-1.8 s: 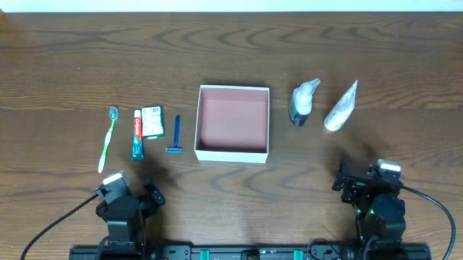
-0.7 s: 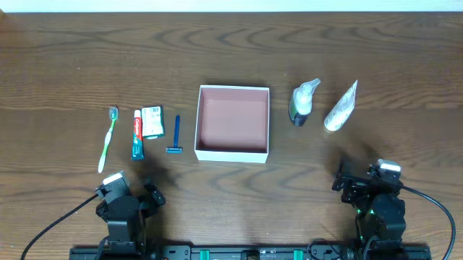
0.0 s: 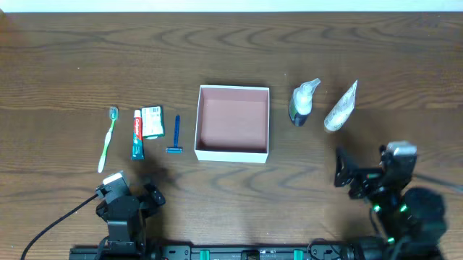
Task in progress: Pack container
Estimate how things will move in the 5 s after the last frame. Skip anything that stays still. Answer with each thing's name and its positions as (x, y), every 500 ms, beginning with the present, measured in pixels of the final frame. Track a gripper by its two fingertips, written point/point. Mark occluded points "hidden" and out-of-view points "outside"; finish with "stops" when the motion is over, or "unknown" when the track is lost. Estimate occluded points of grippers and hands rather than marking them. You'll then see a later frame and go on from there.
clear pump soap bottle: (302, 103) (302, 103) (302, 103) (302, 103) (302, 103) (302, 103) (301, 93) (265, 94) (229, 102) (223, 99) (221, 98)
robot's right gripper: (340, 147)/(380, 148) (311, 93)/(356, 84) (284, 87)/(326, 85) (293, 94)/(327, 99) (292, 96)/(320, 100) (296, 94)/(316, 96) (305, 87)/(321, 89) (264, 86)/(281, 84) (226, 93)/(239, 91) (209, 98)/(243, 89) (285, 86)/(331, 82)

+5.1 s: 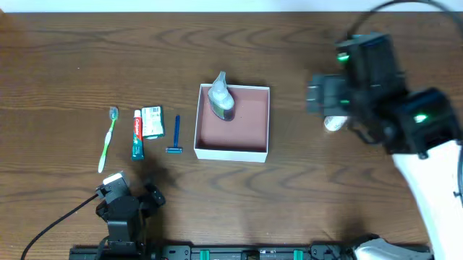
white lotion tube: (341, 108) (341, 108) (323, 95) (291, 88) (258, 90) (253, 91) (247, 93) stops
robot's left gripper: (115, 194)/(148, 178) (115, 193)/(148, 178) (115, 193)/(148, 178) (115, 194)/(148, 178) (115, 194)/(148, 178) (115, 194)/(148, 178) (115, 193)/(148, 178) (112, 182)/(146, 168) (101, 170)/(136, 153) (76, 131)/(111, 109) (86, 134)/(121, 128)
robot's right gripper: (319, 87)/(366, 90) (338, 100)/(366, 109) (343, 101)/(343, 101) (304, 84)/(304, 84) (260, 93)/(260, 93) (238, 96)/(273, 87) (345, 87)/(387, 103) (395, 98)/(432, 128) stops

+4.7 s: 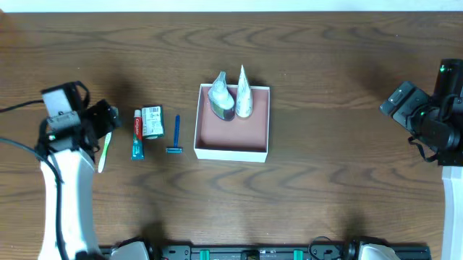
green and white toothbrush: (108, 139) (108, 139) (108, 139) (103, 139) (90, 139) (83, 139) (83, 139) (83, 139) (86, 138) (105, 131) (139, 113)
robot's left gripper: (72, 133)/(106, 114) (89, 128)/(122, 126) (95, 141)/(121, 142) (97, 145)/(106, 145) (102, 134)/(103, 134) (94, 114)/(110, 115) (75, 137)/(97, 130) (69, 143)/(86, 135) (82, 139)/(85, 138) (107, 133)/(108, 133) (139, 111)/(139, 111)

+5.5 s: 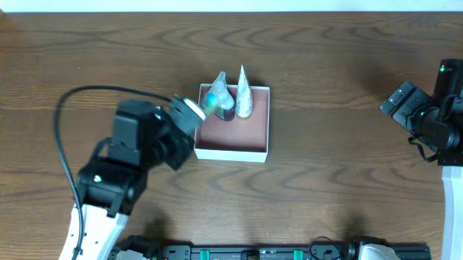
green and white toothbrush: (190, 124) (226, 138) (229, 141) stops
Colgate toothpaste tube: hidden (137, 135) (137, 135) (137, 135) (137, 135) (137, 135) (137, 135) (136, 129) (141, 125) (191, 134) (222, 136)
robot's left gripper: (191, 128)/(191, 128) (224, 140)/(224, 141) (235, 129)/(235, 130) (233, 124)/(235, 135) (155, 113)/(173, 123) (117, 123)/(137, 120) (120, 132)/(139, 129) (130, 133)/(133, 132) (135, 115)/(136, 114) (196, 131)/(196, 131) (230, 129)/(230, 130)

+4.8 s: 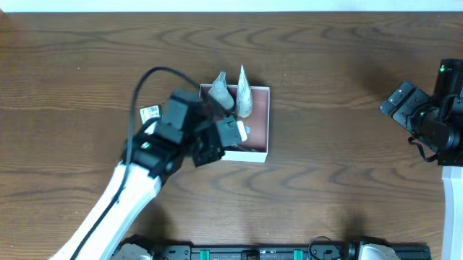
Colgate toothpaste tube: (222, 136) hidden (236, 146) stops
green and white soap packet: (152, 122) (152, 122) (152, 122) hidden (152, 122) (152, 122) (150, 125) (163, 123) (206, 128) (232, 127) (225, 132)
robot's left gripper: (226, 135)/(226, 136) (232, 130)/(232, 132) (222, 108)/(233, 142) (125, 112)/(166, 121) (119, 118)/(150, 110) (133, 124)/(160, 116) (139, 123)/(155, 119) (142, 112)/(158, 109) (208, 128)/(220, 142) (237, 118)/(242, 133) (239, 118)/(243, 133)

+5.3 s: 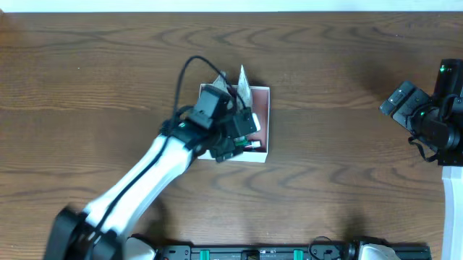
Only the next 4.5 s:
blue disposable razor: hidden (176, 135) (176, 135) (176, 135) (176, 135) (176, 135) (170, 137) (159, 139) (182, 147) hidden
robot's left gripper: (228, 118)/(239, 148) (193, 115)/(217, 145) (143, 113)/(175, 115) (158, 129)/(175, 129) (163, 131)/(177, 131) (169, 133)/(179, 132) (170, 135)/(174, 135) (160, 135)/(163, 135) (200, 133)/(201, 133) (249, 133)/(250, 133)

